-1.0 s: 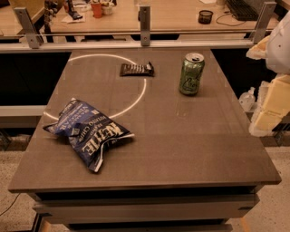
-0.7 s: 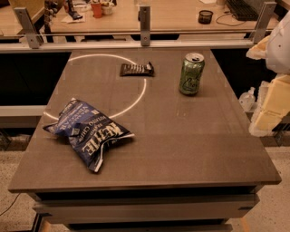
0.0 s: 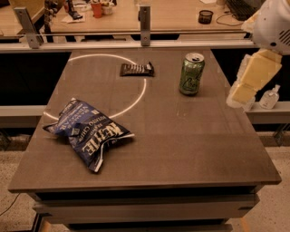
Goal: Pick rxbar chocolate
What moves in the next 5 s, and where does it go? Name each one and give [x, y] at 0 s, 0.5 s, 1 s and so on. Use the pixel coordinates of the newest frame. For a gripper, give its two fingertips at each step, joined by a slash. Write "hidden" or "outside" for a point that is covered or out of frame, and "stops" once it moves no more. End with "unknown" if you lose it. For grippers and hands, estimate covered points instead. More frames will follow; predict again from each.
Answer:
robot gripper: [234, 104]/[235, 90] [212, 81]/[216, 69] [193, 60]/[199, 49] [178, 55]/[183, 42] [164, 56]/[169, 41] [156, 62]/[161, 46] [154, 65]/[158, 48] [153, 66]/[157, 50] [148, 67]/[152, 50] [143, 70]/[146, 53] [140, 72]/[144, 54]

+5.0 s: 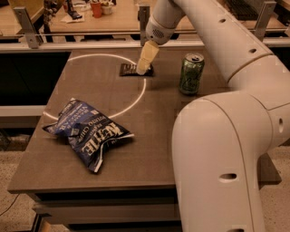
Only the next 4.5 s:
dark chocolate RXBAR: [137, 70] [137, 70] [137, 70] [137, 70] [137, 70] [137, 69] [137, 69] [140, 63] [146, 50] [147, 41]
robot gripper: [140, 72]/[144, 54] [142, 76]/[145, 57] [140, 83]/[142, 63] [136, 84]/[139, 63] [133, 86]/[136, 64] [134, 80]/[137, 64] [135, 74]/[137, 65] [137, 69]/[139, 60] [142, 55]/[145, 47] [144, 45]/[146, 37]

